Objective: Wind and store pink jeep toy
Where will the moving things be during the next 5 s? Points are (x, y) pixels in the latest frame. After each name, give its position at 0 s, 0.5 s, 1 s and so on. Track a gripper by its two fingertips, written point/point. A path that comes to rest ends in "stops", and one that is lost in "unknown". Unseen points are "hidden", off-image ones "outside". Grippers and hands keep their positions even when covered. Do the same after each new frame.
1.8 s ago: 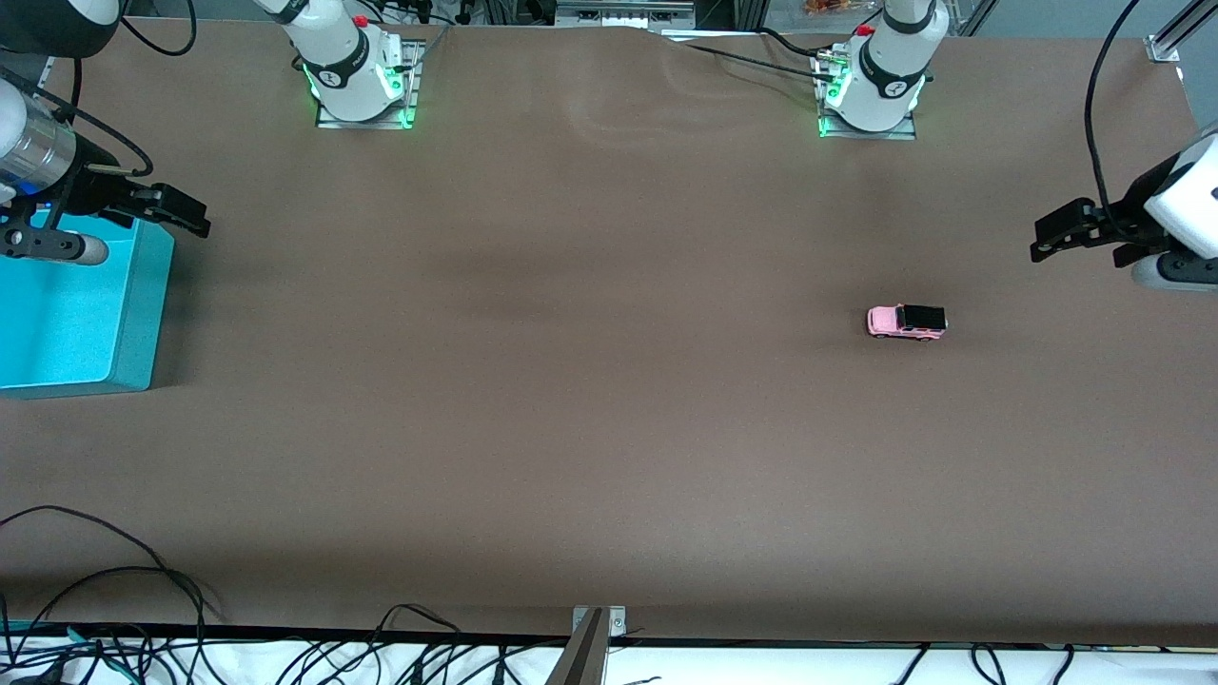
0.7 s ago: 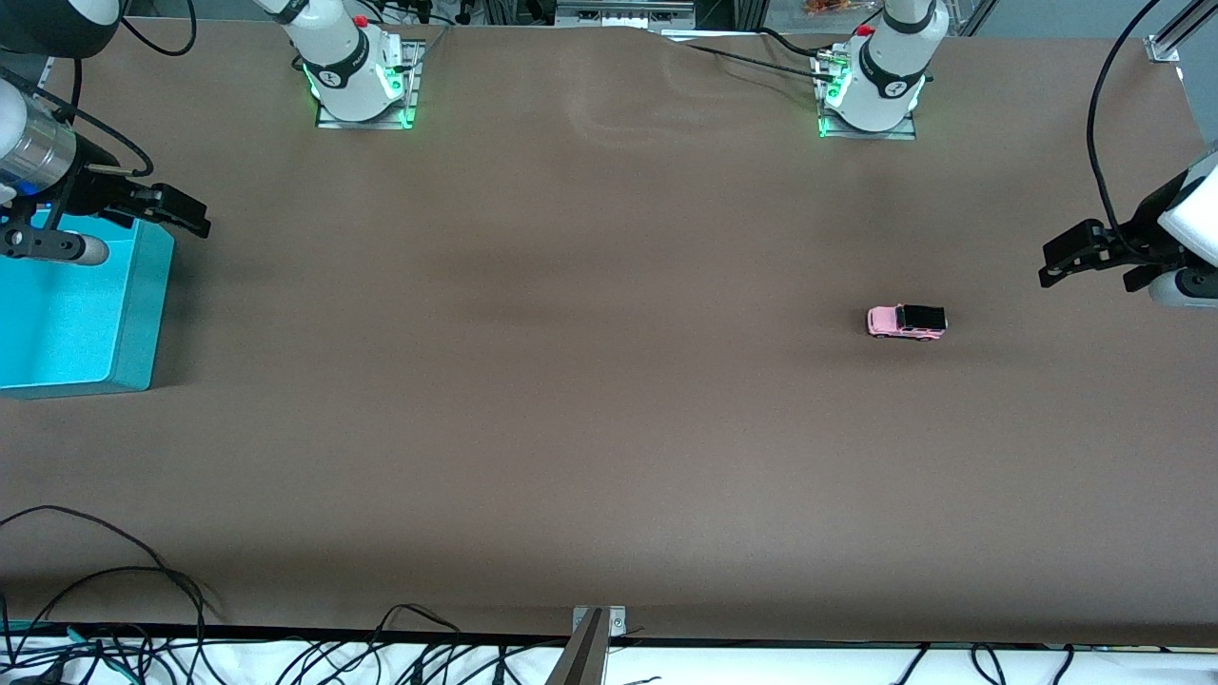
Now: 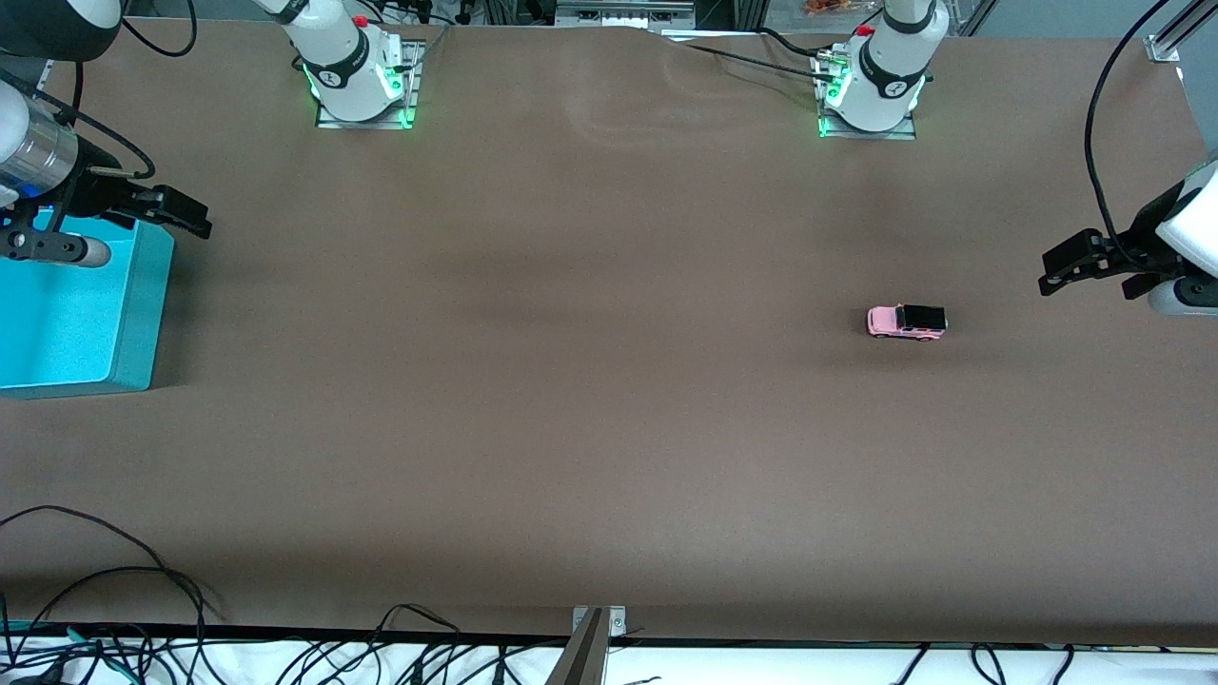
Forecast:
robot's left gripper: (1045, 287)/(1122, 290) (1044, 291)/(1120, 294) (1042, 292)/(1118, 295) (1019, 319)/(1088, 316) (995, 350)/(1050, 330) (957, 356)/(988, 316) (935, 345)/(942, 297) (928, 332)/(925, 289) (922, 334)/(915, 291) (911, 334)/(906, 293) (908, 328)/(905, 304)

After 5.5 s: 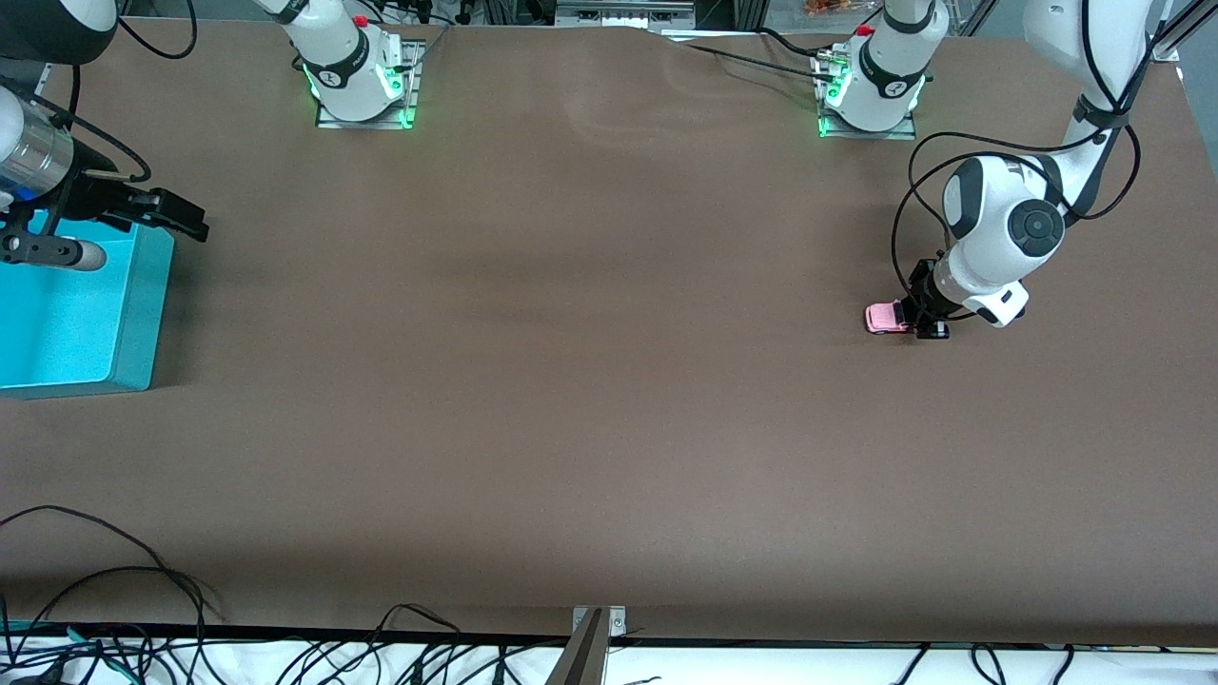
pink toy jeep: (904, 318) (927, 320) (961, 320) (993, 320) (1008, 320) (1033, 321) (1027, 321) (990, 320) (859, 321) (728, 321) (536, 317)
robot's left gripper: (909, 329)/(905, 304) (932, 329)/(927, 305) (966, 330)/(962, 306) (998, 330)/(993, 306) (1015, 331)/(1010, 307) (1039, 331)/(1033, 307) (1053, 334)/(1046, 307) (1071, 338)/(1061, 291) (1081, 315)/(1087, 263) (1108, 305)/(1143, 253) (1090, 284)/(1150, 255)

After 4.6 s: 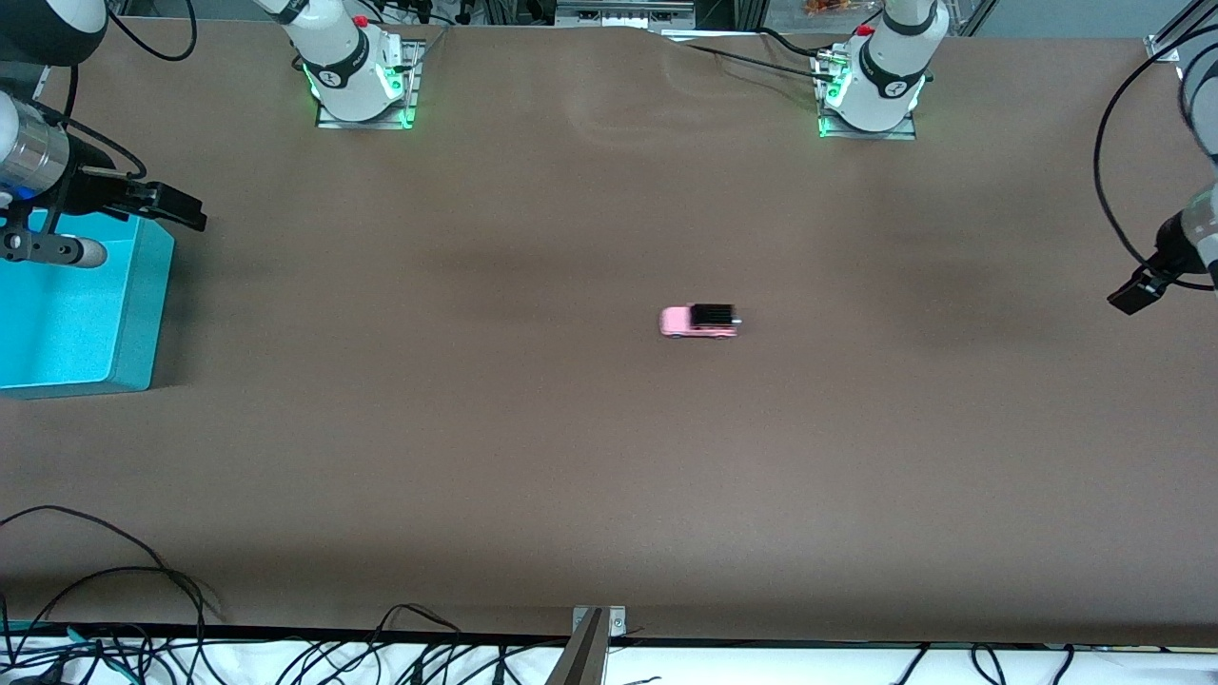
pink toy jeep: (700, 322) (491, 315) (299, 309) (202, 303) stops
robot's left gripper: (1114, 299)/(1159, 250) (1080, 277)/(1143, 252) (1033, 267)/(1109, 263) (1023, 267)/(1100, 268) (1027, 266)/(1105, 269) (1036, 269)/(1116, 272) (1036, 269)/(1116, 272) (1031, 268)/(1110, 272) (1034, 267)/(1114, 272) stops
robot's right gripper: (130, 214)/(199, 223) (124, 210)/(193, 217) (104, 194)/(173, 204) (98, 188)/(167, 200) (77, 179)/(136, 212) (81, 217)/(116, 264) (123, 249)/(126, 303) (172, 262)/(165, 311) (194, 272)/(183, 317) (202, 281)/(194, 315) (202, 293)/(195, 317)

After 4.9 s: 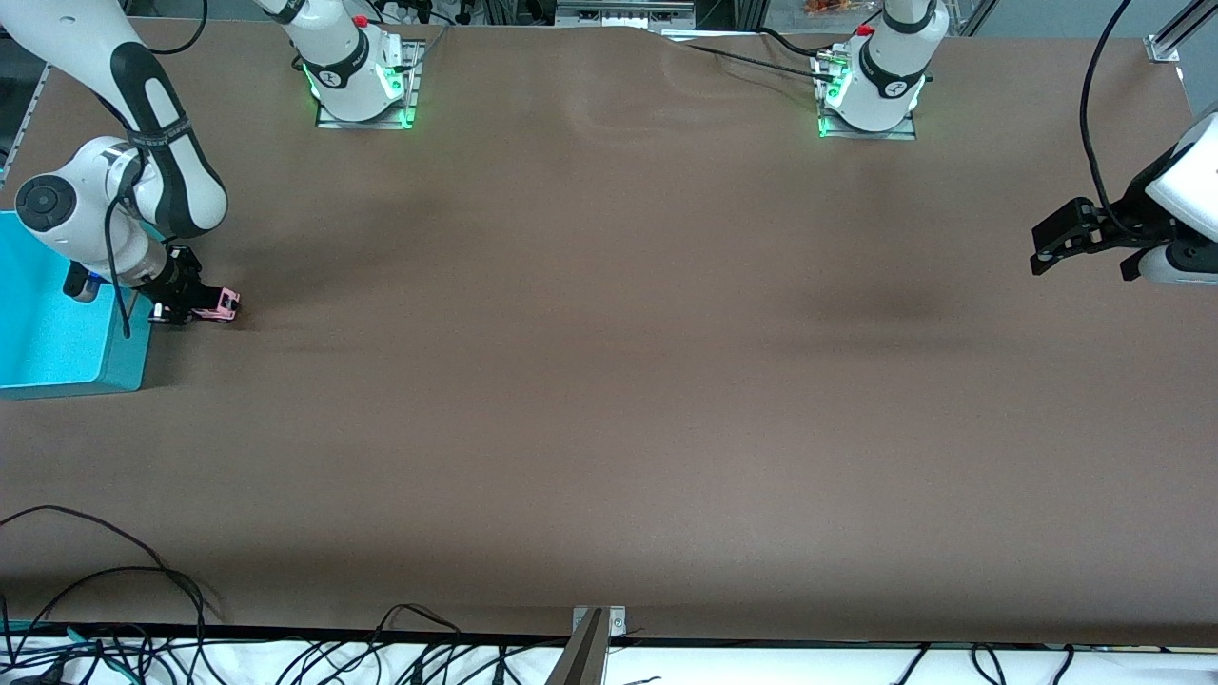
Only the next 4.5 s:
pink toy jeep: (202, 303) (153, 289) (105, 276) (49, 264) (71, 270) (84, 272) stops
robot's right gripper: (201, 292)/(194, 316) (179, 287)/(173, 313) (100, 264)/(99, 292) (28, 247)/(29, 274) (74, 255)/(74, 280) (80, 257)/(81, 291) (30, 231)/(35, 284) outside/(10, 280) outside/(36, 262) (91, 234)/(154, 258)

